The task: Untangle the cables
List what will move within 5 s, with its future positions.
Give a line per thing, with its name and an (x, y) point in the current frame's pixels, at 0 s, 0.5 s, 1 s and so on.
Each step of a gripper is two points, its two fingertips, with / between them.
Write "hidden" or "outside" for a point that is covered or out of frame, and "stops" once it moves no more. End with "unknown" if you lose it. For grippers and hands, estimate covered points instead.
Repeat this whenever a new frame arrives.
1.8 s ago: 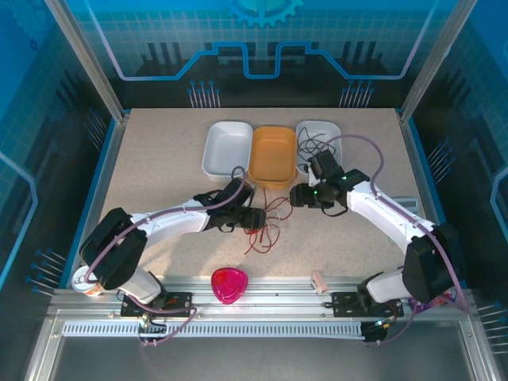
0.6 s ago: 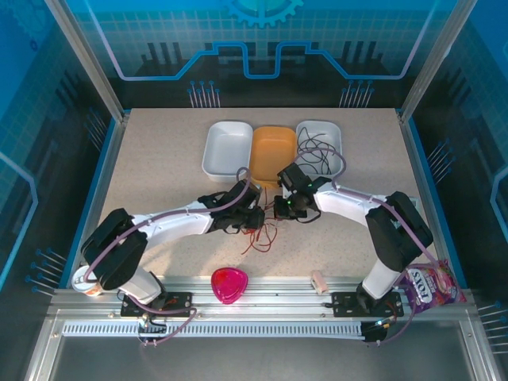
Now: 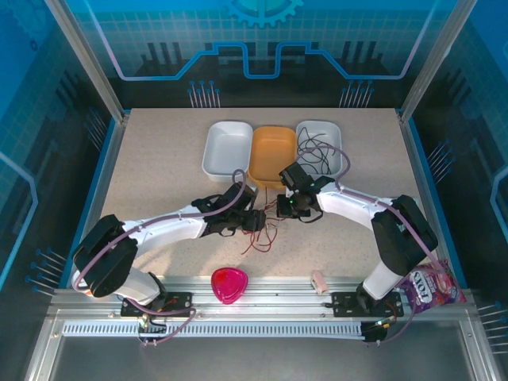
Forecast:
white cable: (271, 217) (271, 216) (272, 212) (281, 204) (288, 187) (291, 164) (287, 152) (282, 141) (273, 135) (258, 138) (258, 137)
red cable: (264, 218) (262, 217) (254, 213) (246, 212) stops
red cable: (256, 233) (253, 230) (243, 227) (235, 225) (233, 224) (233, 224) (231, 223) stops
robot's left gripper: (247, 218)/(261, 220) (252, 221)/(258, 223) (241, 218)/(243, 218) (228, 216)/(229, 216) (226, 217)/(227, 217) (226, 217)/(228, 217) (227, 217)/(229, 217) (224, 211)/(239, 211) (228, 188)/(250, 190) (233, 175)/(259, 179) (238, 173)/(255, 173)
robot's right gripper: (282, 213)/(282, 213) (282, 213)/(282, 213) (292, 207)/(292, 207) (311, 198)/(312, 198) (322, 175)/(322, 175) (321, 142)/(322, 142) (321, 112)/(321, 112) (314, 106)/(315, 106) (289, 116)/(290, 116) (272, 118)/(272, 118) (265, 116)/(265, 116)

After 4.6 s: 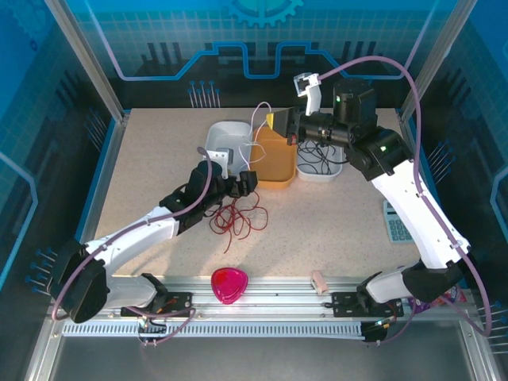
white cable: (254, 139) (260, 136) (266, 133) (273, 132) (275, 134) (267, 139) (257, 152) (263, 155) (272, 157) (275, 166) (273, 169)
robot's left gripper: (230, 172)/(253, 173) (243, 174)/(258, 174) (245, 173)/(245, 173) (210, 173)/(211, 173) (178, 173)/(178, 172) (165, 173)/(166, 173) (212, 162)/(212, 162) (248, 143)/(249, 143) (277, 140)/(277, 140) (275, 151)/(277, 150) (259, 148)/(282, 140)
robot's right gripper: (269, 118)/(269, 118) (263, 116)/(264, 116) (267, 114)/(267, 114) (320, 112)/(320, 112) (342, 113)/(342, 113) (335, 118)/(335, 118) (286, 132)/(286, 132) (281, 140)/(281, 139) (285, 141)/(286, 141) (287, 138)/(294, 138) (292, 133)/(318, 134)

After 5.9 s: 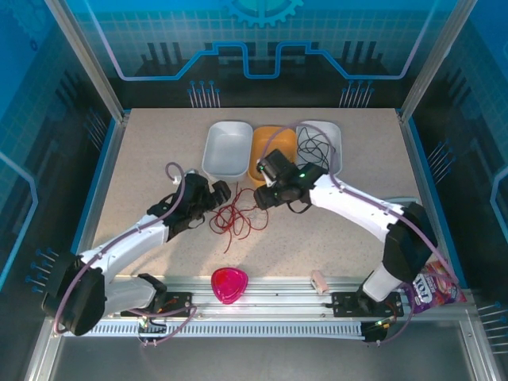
white cable: hidden hidden hidden hidden hidden (240, 204) (242, 192) (250, 170) (262, 152) (265, 146) (266, 148)
robot's left gripper: (201, 202)/(224, 190) (198, 220)/(219, 204) (198, 221)/(219, 205) (198, 221)/(219, 205) (198, 224)/(219, 208) (197, 223)/(219, 208) (199, 220)/(221, 206) (199, 218)/(221, 204) stops
robot's right gripper: (262, 199)/(276, 193) (259, 214)/(266, 211) (255, 214)/(260, 211) (257, 214)/(262, 211) (258, 211)/(261, 210) (252, 200)/(252, 199) (246, 184)/(247, 184) (256, 155)/(258, 154) (265, 137)/(266, 137) (267, 134)/(270, 134) (271, 145)/(279, 143)

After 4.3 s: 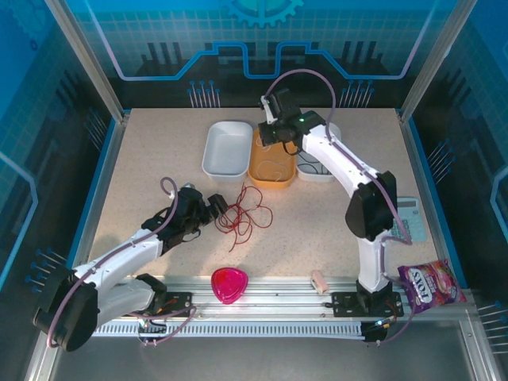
red cable: (235, 223) (235, 223) (235, 223) (235, 223) (235, 223) (235, 223) (235, 223) (235, 223) (235, 223) (235, 223) (253, 221)
robot's right gripper: (266, 133)/(267, 132) (269, 139)/(278, 138) (274, 160)/(281, 158) (262, 198)/(270, 194) (262, 217)/(267, 213) (261, 217)/(265, 214) (261, 216)/(268, 212) (259, 209)/(266, 205) (260, 213)/(266, 210) (263, 214)/(263, 213) (261, 191)/(261, 191)

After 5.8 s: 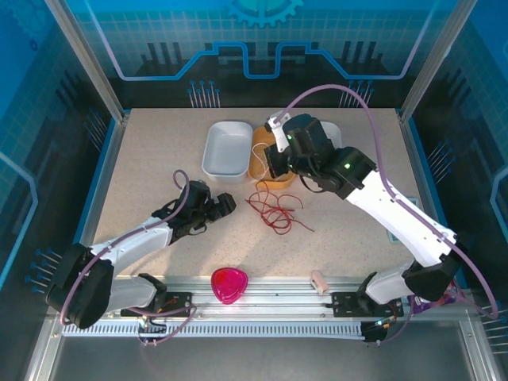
white cable: (260, 160) (261, 153) (261, 145) (268, 152) (271, 156) stops
robot's left gripper: (208, 215)/(231, 204) (212, 212)/(234, 201) (211, 211)/(233, 201) (209, 211)/(232, 200) (209, 211)/(231, 200) (218, 207)/(241, 200) (253, 203)/(270, 203) (265, 203)/(275, 204) (269, 201)/(274, 201) (270, 204)/(270, 204) (252, 202)/(253, 202)
robot's right gripper: (269, 150)/(269, 150) (275, 140)/(275, 140) (270, 122)/(271, 122) (283, 129)/(283, 129) (283, 144)/(292, 141) (287, 145)/(297, 143) (300, 175)/(318, 174) (312, 179)/(340, 181) (313, 179)/(342, 182) (312, 176)/(340, 180) (292, 203)/(309, 202)

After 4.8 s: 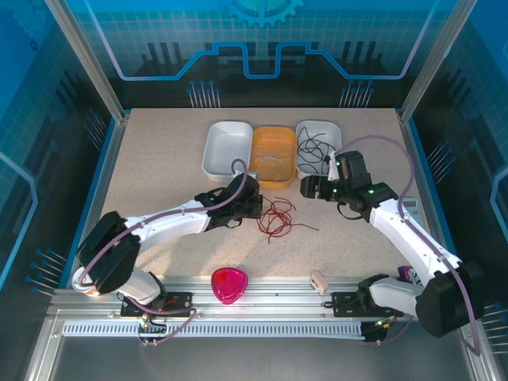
red cable: (268, 210) (258, 211) (252, 211) (234, 207) (214, 200) (198, 183) (186, 166) (219, 173) (235, 179) (238, 183) (242, 187)
red cable: (282, 221) (272, 222) (270, 222) (266, 221) (265, 220) (268, 218) (262, 217) (268, 224) (270, 228) stops
robot's left gripper: (258, 204)/(258, 204) (249, 199)/(250, 199) (244, 198)/(244, 198) (207, 197)/(207, 197) (189, 180)/(190, 180) (184, 149)/(184, 149) (182, 134)/(183, 134) (218, 140)/(218, 140) (232, 139)/(232, 139) (241, 139)/(241, 139) (227, 131)/(227, 131)
robot's right gripper: (304, 185)/(326, 187) (275, 222)/(290, 219) (274, 216)/(282, 215) (291, 214)/(293, 214) (302, 219)/(302, 219) (305, 216)/(306, 216) (296, 211)/(308, 209) (256, 203)/(275, 195) (237, 193)/(256, 188) (236, 204)/(248, 202) (256, 217)/(262, 217)

